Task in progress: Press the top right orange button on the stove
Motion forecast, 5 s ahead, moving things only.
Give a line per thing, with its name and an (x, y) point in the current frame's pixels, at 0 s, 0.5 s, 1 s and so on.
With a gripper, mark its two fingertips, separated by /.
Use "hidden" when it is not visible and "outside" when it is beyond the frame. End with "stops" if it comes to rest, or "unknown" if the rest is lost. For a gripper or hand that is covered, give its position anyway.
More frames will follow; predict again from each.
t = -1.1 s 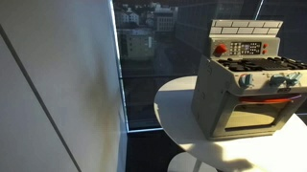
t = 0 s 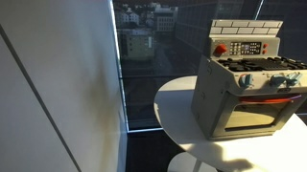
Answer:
black robot gripper: outside outside outside outside outside outside (298, 46)/(305, 49) (286, 45)/(302, 48) (276, 44)/(298, 47) (273, 45)/(295, 48) (270, 45)/(292, 48)

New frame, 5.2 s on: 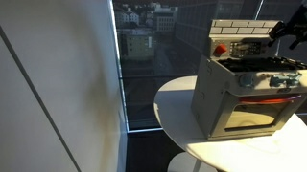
black robot gripper: (269, 45)/(291, 48) (268, 45)/(289, 48) (268, 45)/(289, 48) (268, 45)/(289, 49) (268, 46)/(290, 49) (271, 46)/(293, 50) (277, 47)/(300, 50) (288, 46)/(305, 49) (296, 45)/(305, 48) outside outside

